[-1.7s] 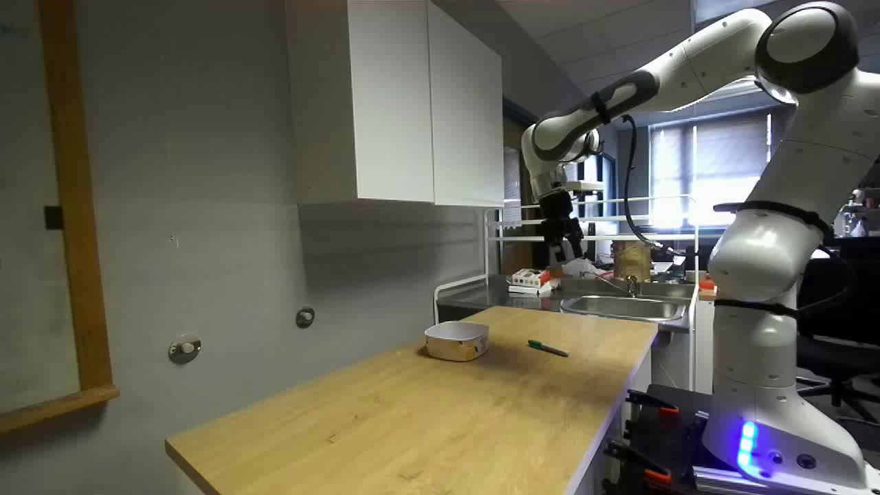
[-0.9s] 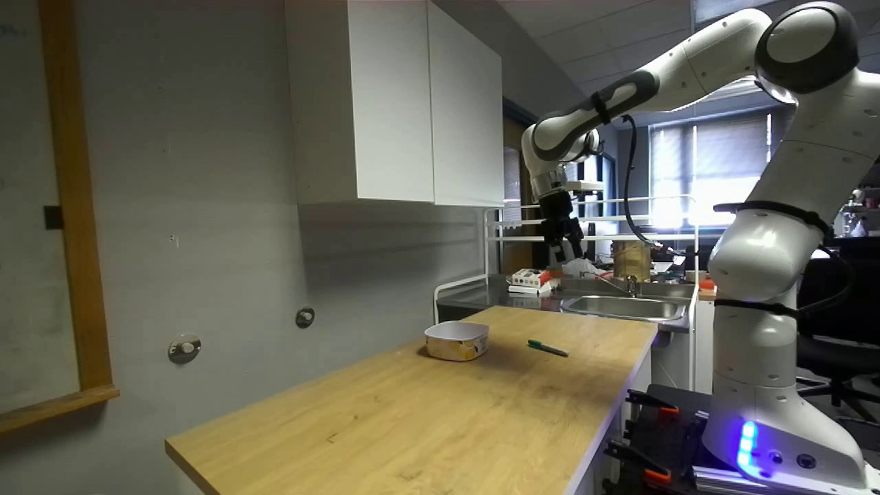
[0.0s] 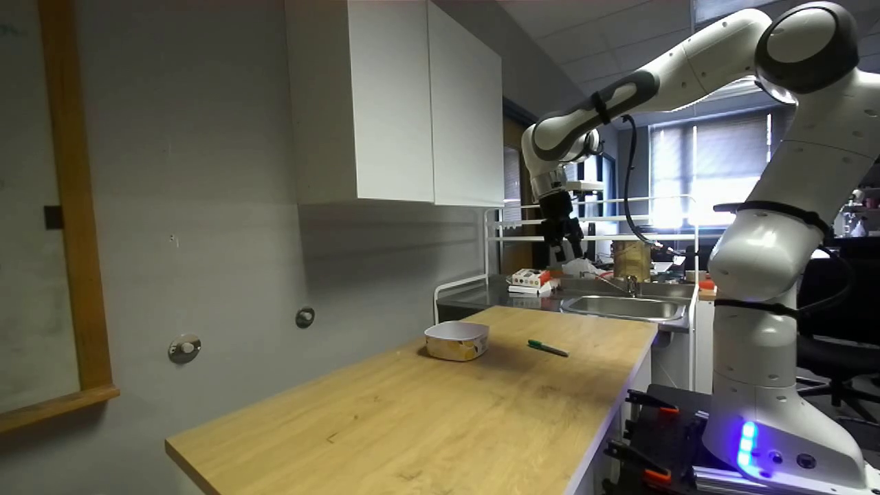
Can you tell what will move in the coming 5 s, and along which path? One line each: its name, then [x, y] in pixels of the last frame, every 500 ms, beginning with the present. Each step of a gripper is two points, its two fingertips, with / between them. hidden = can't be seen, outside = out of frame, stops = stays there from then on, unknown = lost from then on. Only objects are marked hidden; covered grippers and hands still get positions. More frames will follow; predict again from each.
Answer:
gripper: [579, 260]/[560, 264] [579, 260]/[560, 264] [574, 261]/[555, 265] [554, 284]/[535, 290] [557, 312]/[537, 318] [544, 321]/[524, 324] [543, 332]/[523, 335] [553, 345]/[532, 348] [554, 346]/[541, 348] [549, 342]/[547, 342] [548, 340]/[541, 340]

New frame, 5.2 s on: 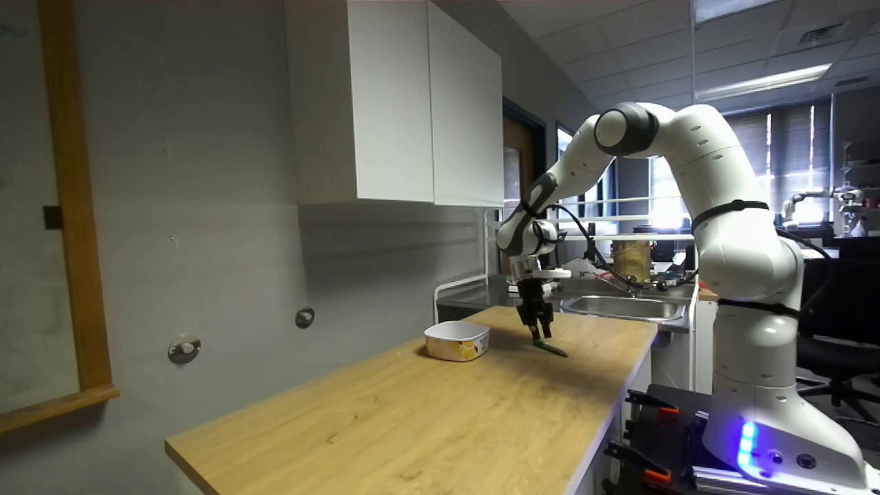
green marker: [547, 348] [547, 348] [547, 348] [547, 348] [547, 347] [535, 326] [510, 294] [487, 285] [473, 293] [472, 307] [478, 318]
gripper: [547, 338]/[536, 340] [554, 339]/[534, 342] [561, 348]/[541, 351] [559, 352]/[548, 354] [555, 351]/[551, 352] [543, 335]/[539, 335] [519, 291]/[515, 292] [491, 284]/[487, 285] [480, 293]/[476, 295] [478, 307]/[475, 309] [485, 317]/[482, 318]

